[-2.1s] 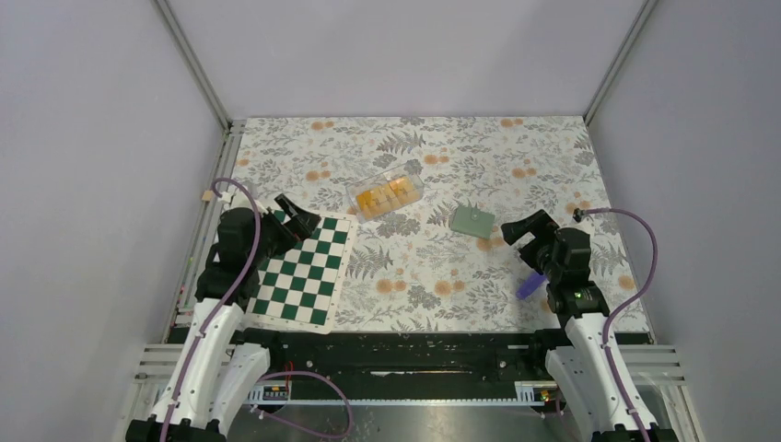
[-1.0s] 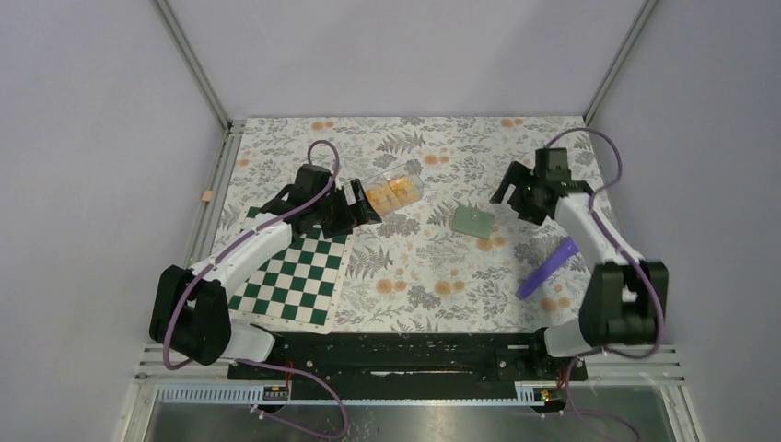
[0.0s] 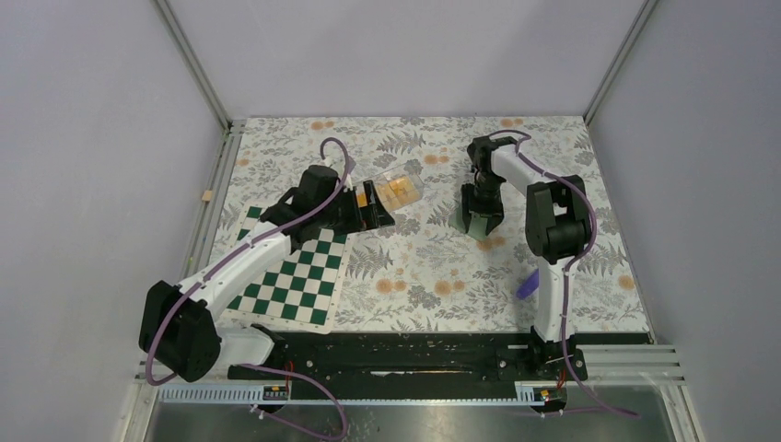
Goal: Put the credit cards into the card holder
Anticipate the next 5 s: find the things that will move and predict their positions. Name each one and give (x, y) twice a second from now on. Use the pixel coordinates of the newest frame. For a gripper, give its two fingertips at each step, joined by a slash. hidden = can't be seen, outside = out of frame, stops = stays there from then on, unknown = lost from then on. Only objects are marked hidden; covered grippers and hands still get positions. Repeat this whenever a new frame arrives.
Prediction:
robot's left gripper: (366, 227)/(393, 221) (363, 234)/(390, 229) (362, 240)/(389, 235) (362, 237)/(388, 232) (385, 245)/(409, 239) (445, 241)/(459, 233) (453, 231)/(462, 223) (454, 226)/(455, 225) (448, 232)/(469, 226) (446, 238)/(475, 248) (454, 238)/(482, 248)
robot's right gripper: (467, 232)/(486, 233) (465, 204)/(490, 206) (468, 199)/(489, 206) (464, 210)/(487, 216) (464, 231)/(487, 233) (484, 228)/(508, 236) (485, 233)/(509, 242) (488, 231)/(512, 241) (491, 230)/(515, 241) (505, 228)/(529, 242) (508, 234)/(531, 250)

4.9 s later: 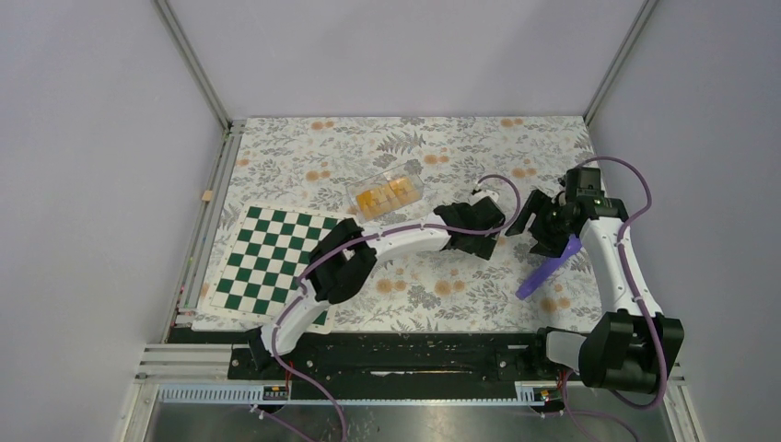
robot's left gripper: (455, 238)/(482, 249) (450, 234)/(469, 237) (425, 225)/(454, 227) (450, 217)/(483, 223) (458, 225)/(483, 234) (434, 242)/(453, 250) (434, 242)/(467, 254) (451, 225)/(484, 229) (456, 225)/(489, 226) (466, 224)/(494, 224) (467, 223)/(475, 221)
robot's right gripper: (508, 233)/(530, 249) (506, 235)/(529, 251) (505, 235)/(527, 251) (503, 236)/(526, 251) (508, 232)/(531, 248) (506, 232)/(529, 249) (504, 237)/(526, 254) (530, 225)/(557, 244) (541, 223)/(569, 243) (541, 223)/(569, 243) (528, 220)/(554, 239)

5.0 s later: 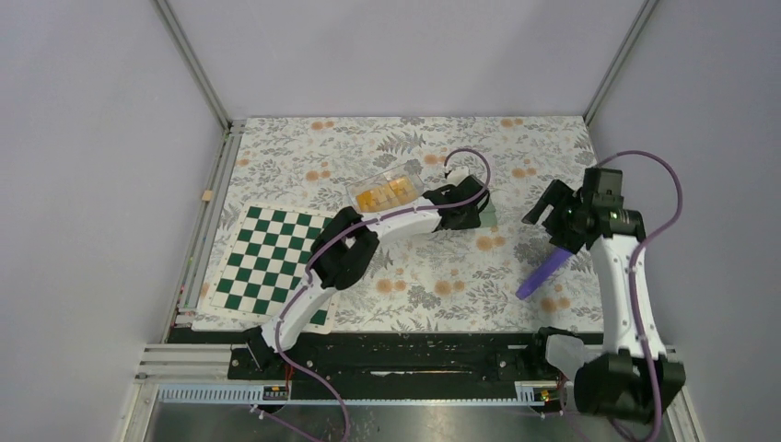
robot's left gripper: (466, 223)/(474, 222) (443, 211)/(458, 205) (449, 218)/(461, 212) (453, 215)/(464, 209) (447, 210)/(458, 204) (451, 200)/(464, 194) (457, 211)/(469, 204) (459, 209)/(470, 203) (461, 209)/(472, 203) (464, 210)/(473, 203) (468, 214)/(476, 209)
robot's right gripper: (524, 219)/(550, 238) (502, 191)/(521, 207) (480, 200)/(497, 214) (468, 203)/(487, 213) (471, 229)/(483, 232) (479, 229)/(489, 231) (506, 199)/(506, 199) (505, 208)/(505, 208) (505, 202)/(505, 202) (502, 206)/(502, 206) (484, 211)/(484, 211)

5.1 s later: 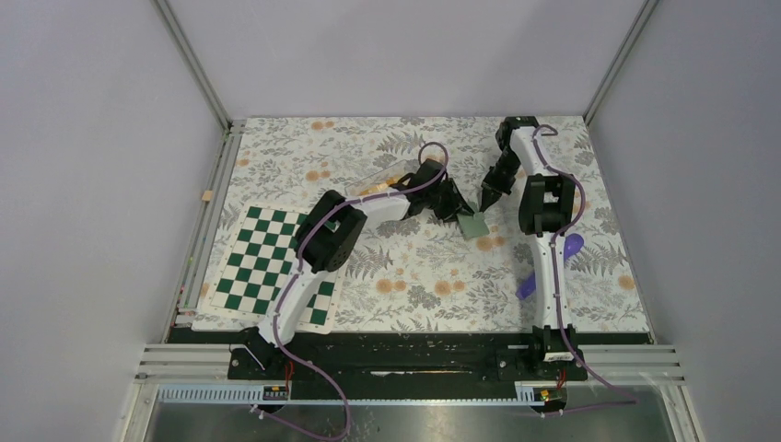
green card holder: (472, 223) (444, 242) (407, 251) (385, 274) (386, 277) (386, 279) (387, 281) (388, 285) (387, 288) (384, 291) (381, 291)
robot's left gripper: (468, 217)/(473, 213) (444, 235)/(446, 234) (402, 235)/(404, 234) (382, 268)/(384, 267) (383, 270)/(385, 268) (385, 269)/(387, 267) (386, 273)/(388, 271) (389, 277)/(391, 276) (388, 280)/(390, 279) (386, 283)/(388, 282) (382, 284)/(384, 283)
robot's right gripper: (481, 214)/(481, 214) (479, 226)/(491, 231) (466, 244)/(496, 254) (409, 263)/(438, 256) (375, 278)/(399, 266) (389, 270)/(397, 266) (431, 253)/(432, 253) (415, 272)/(430, 267) (392, 282)/(413, 276) (385, 289)/(411, 280) (395, 285)/(405, 282)

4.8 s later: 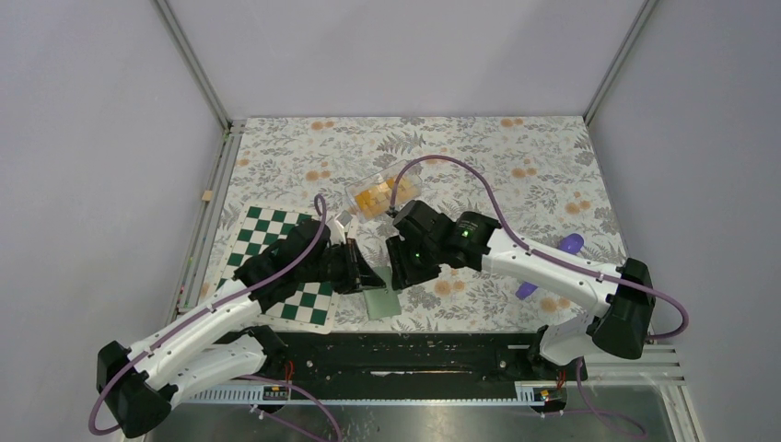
green card holder: (382, 292) (380, 291) (415, 288) (390, 307) (392, 309) (395, 315) (404, 308) (404, 302) (409, 296) stops
robot's left gripper: (382, 285)/(384, 284) (382, 281)/(384, 280) (353, 259)/(383, 255) (366, 256)/(386, 282) (398, 270)/(397, 305) (398, 291)/(398, 292) (406, 281)/(406, 282) (402, 275)/(403, 283) (360, 265)/(380, 280) (359, 291)/(377, 298) (373, 294)/(386, 302)
robot's right gripper: (394, 286)/(406, 282) (397, 286)/(397, 286) (410, 271)/(410, 271) (410, 282)/(410, 282) (406, 291)/(406, 291) (403, 284)/(404, 283) (421, 296)/(436, 274) (411, 288)/(411, 288) (418, 281)/(418, 281) stops

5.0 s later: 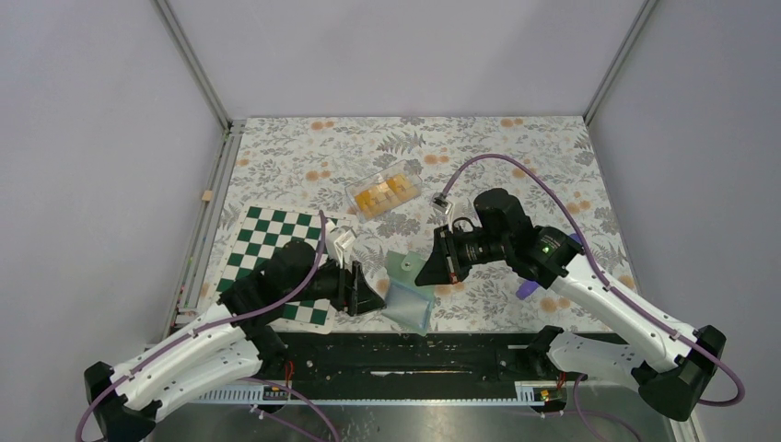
green card holder: (409, 292) (408, 294) (408, 296) (406, 300) (403, 305) (401, 303) (401, 314) (410, 300) (419, 281) (430, 274) (429, 285)
robot's left gripper: (373, 294)/(386, 302) (367, 292)/(381, 297) (377, 290)/(389, 297) (387, 279)/(399, 288) (397, 285)/(398, 285) (389, 286)/(390, 286) (397, 301)/(397, 301) (396, 297)/(398, 299) (361, 264)/(383, 272) (355, 263)/(378, 264) (368, 270)/(392, 272)
robot's right gripper: (416, 280)/(416, 280) (416, 282)/(416, 282) (415, 282)/(415, 282) (410, 287)/(410, 287) (409, 289)/(409, 289) (415, 280)/(432, 270) (413, 291)/(433, 277) (406, 305)/(406, 305) (424, 276)/(424, 276) (435, 269)/(435, 269) (433, 278)/(438, 283)

